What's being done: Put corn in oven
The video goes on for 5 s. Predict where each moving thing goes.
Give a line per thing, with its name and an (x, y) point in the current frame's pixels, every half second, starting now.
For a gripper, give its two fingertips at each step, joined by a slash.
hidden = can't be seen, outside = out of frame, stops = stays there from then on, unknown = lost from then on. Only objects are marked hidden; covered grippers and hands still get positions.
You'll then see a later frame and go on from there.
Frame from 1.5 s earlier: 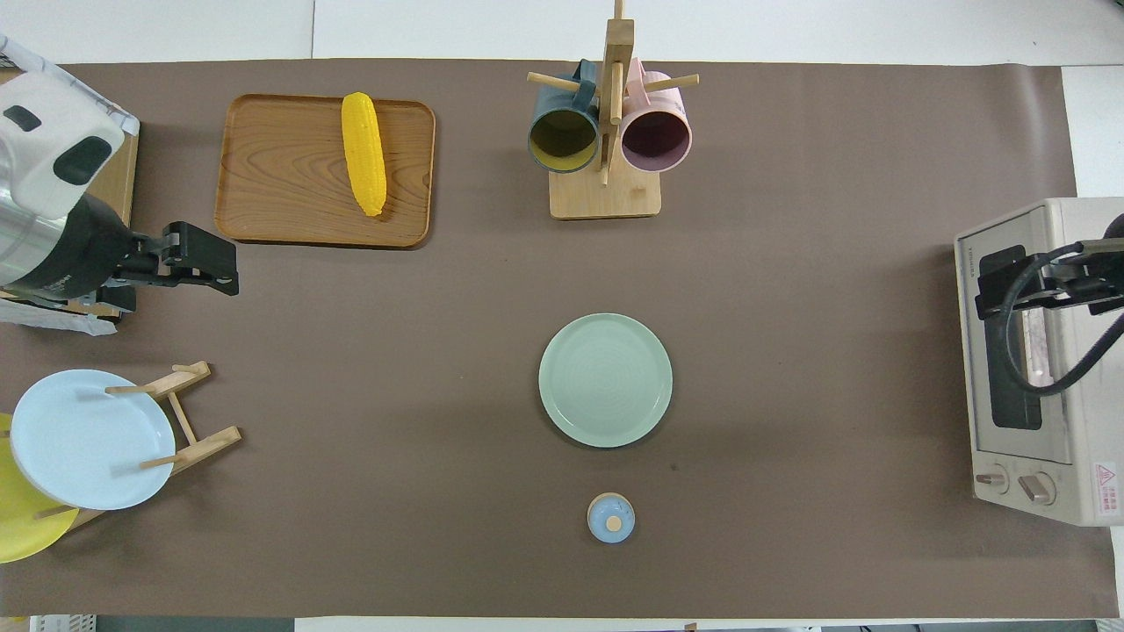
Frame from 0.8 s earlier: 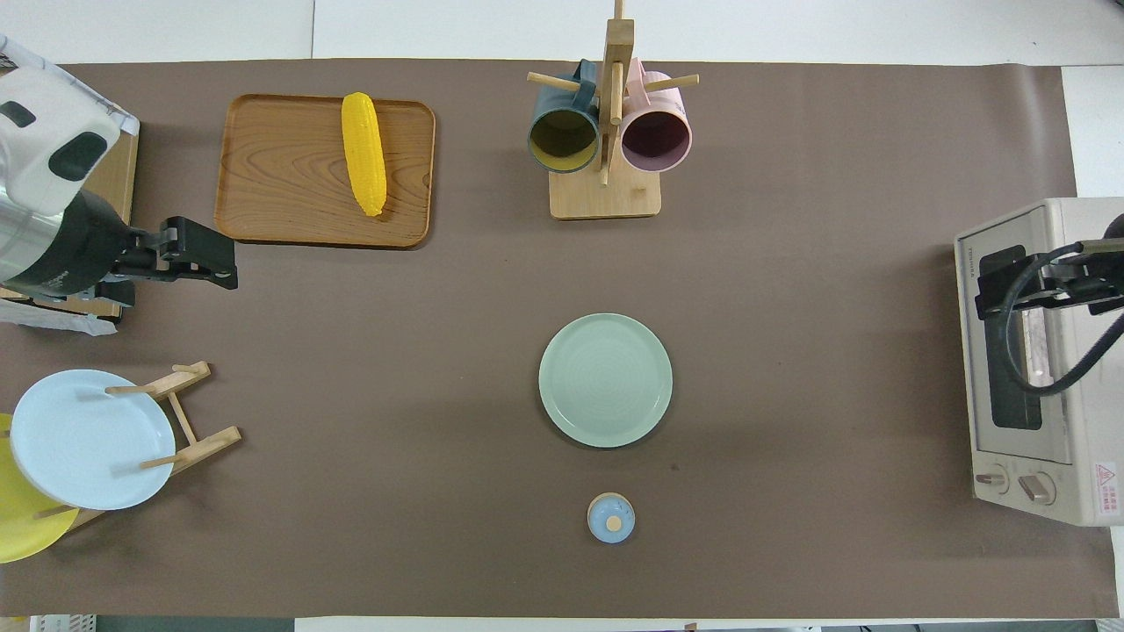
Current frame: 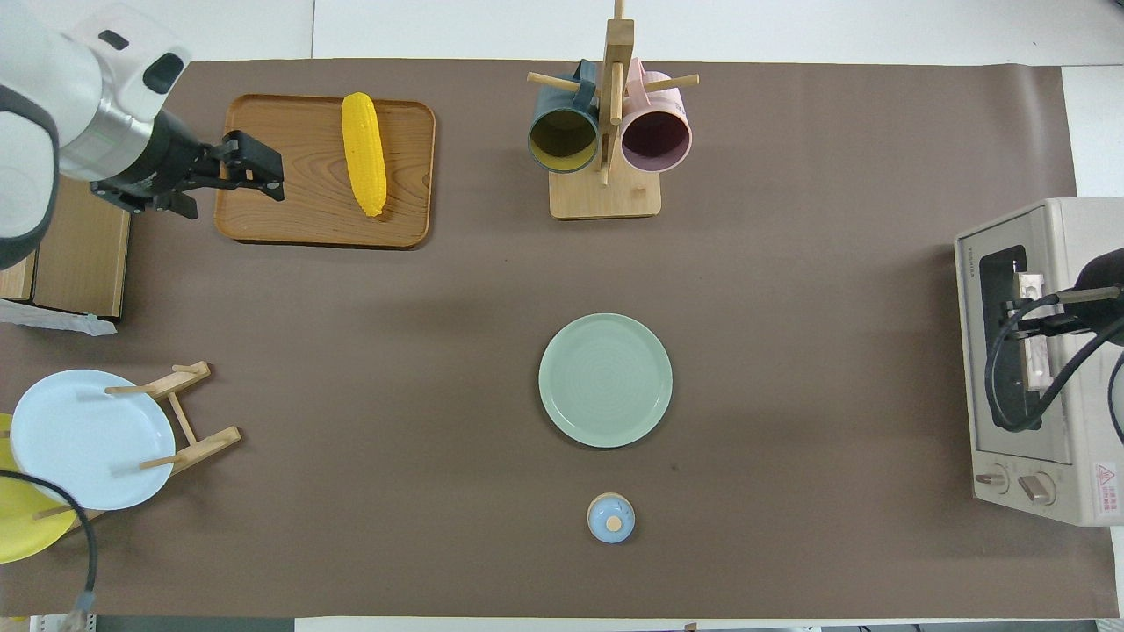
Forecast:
yellow corn cob: (364, 154) (364, 154) (364, 154) (364, 154) (364, 154) (362, 154) (359, 152) (361, 197) (487, 313) (579, 385) (606, 397)
toaster oven door with glass window: (1013, 334) (1013, 334) (1013, 334) (1013, 334) (998, 335) (961, 338) (929, 340) (916, 342) stops
robot's left gripper: (270, 186)/(189, 204) (358, 150)/(294, 161) (366, 137)/(304, 142) (378, 145)/(318, 148) (381, 140)/(322, 143) (378, 138)/(334, 140) (378, 137)/(345, 138) (373, 171)/(334, 176) (508, 297)/(466, 300) (613, 365)/(574, 367) (626, 373)/(590, 375)
robot's right gripper: (1022, 326)/(1008, 327) (1030, 353)/(1029, 353) (1040, 359)/(1039, 359) (1038, 359)/(1037, 359) (1014, 357)/(1013, 357) (936, 355)/(935, 355) (879, 350)/(878, 350) (856, 351)/(855, 351) (844, 350)/(844, 350) (846, 333)/(845, 333) (861, 321)/(855, 322)

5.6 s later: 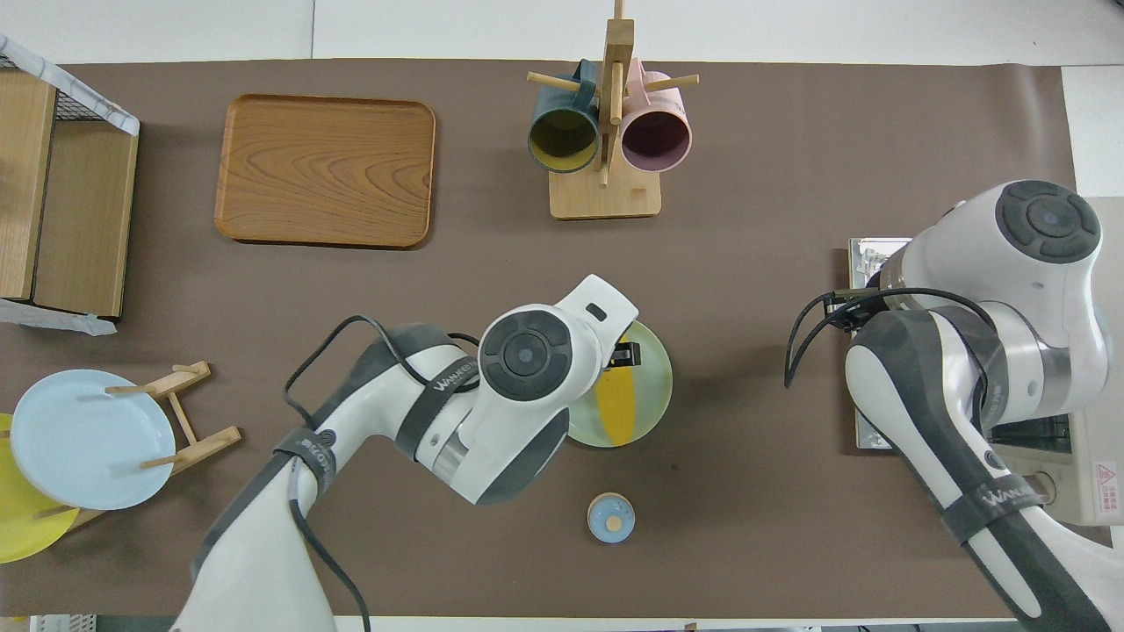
yellow corn cob: (611, 381) (606, 377) (606, 377) (606, 377) (615, 375) (634, 370) (732, 353) (911, 325) (996, 318) hidden hidden
pale green plate: (606, 379) (606, 379) (606, 379) (606, 379) (613, 377) (627, 371) (634, 369) hidden hidden hidden hidden
robot's left gripper: (611, 347)/(545, 353) (418, 260)/(341, 273) (262, 276)/(177, 285) (232, 325)/(140, 334) (223, 304)/(127, 310) (225, 308)/(131, 312) (212, 305)/(118, 310) stops
robot's right gripper: (858, 324)/(849, 324) (816, 325)/(810, 325) (619, 341)/(608, 341) (545, 380)/(529, 380) (554, 382)/(539, 383) (551, 389)/(549, 389) (650, 336)/(648, 336) (830, 321)/(828, 322) (917, 318)/(915, 318) (927, 327)/(925, 328) (938, 332)/(936, 332)

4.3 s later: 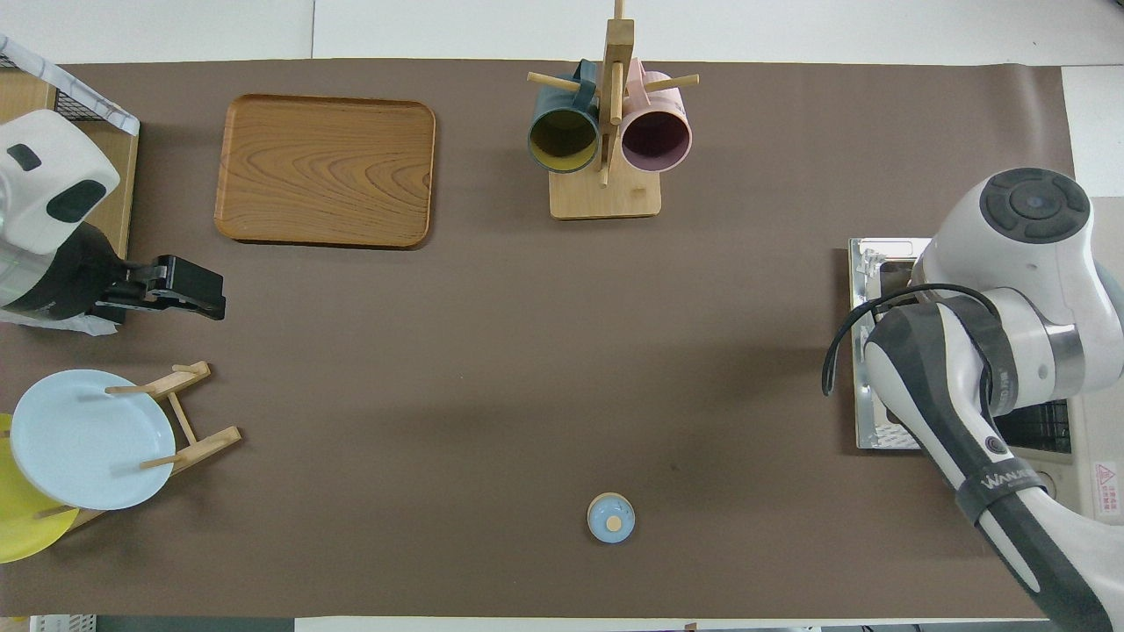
pale green plate: hidden hidden hidden hidden (1008, 318) (1008, 318) (1008, 318) (1008, 318) hidden (1061, 318) (1061, 318)
toaster oven door with glass window: (911, 342) (911, 342) (911, 342) (911, 342) (911, 342) (911, 342) (911, 342) (913, 342) (997, 334) (1013, 334) (1013, 334)
robot's right gripper: (917, 326)/(915, 327) (933, 331)/(931, 331) (947, 333)/(933, 336) (927, 320)/(914, 323) (848, 318)/(848, 318) (842, 337)/(842, 337) (846, 342)/(845, 343) (853, 342)/(853, 342) (966, 324)/(965, 325) (1047, 333)/(1046, 333) outside

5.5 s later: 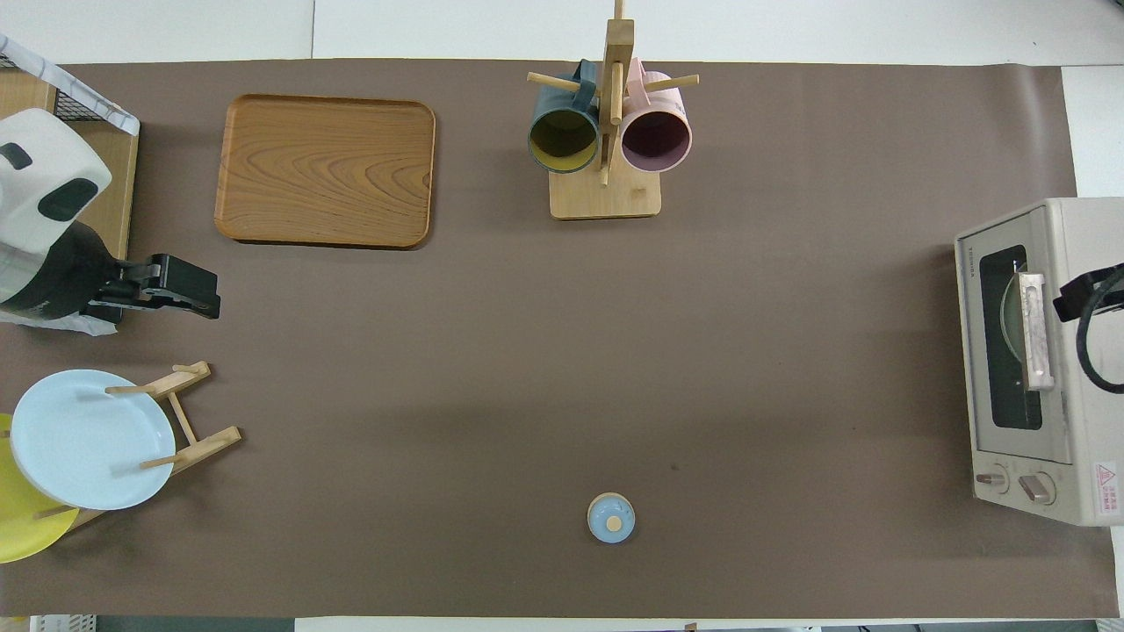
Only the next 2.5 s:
robot's right gripper: (1112, 298)/(1072, 307) outside/(1044, 325) outside/(1037, 303) stops

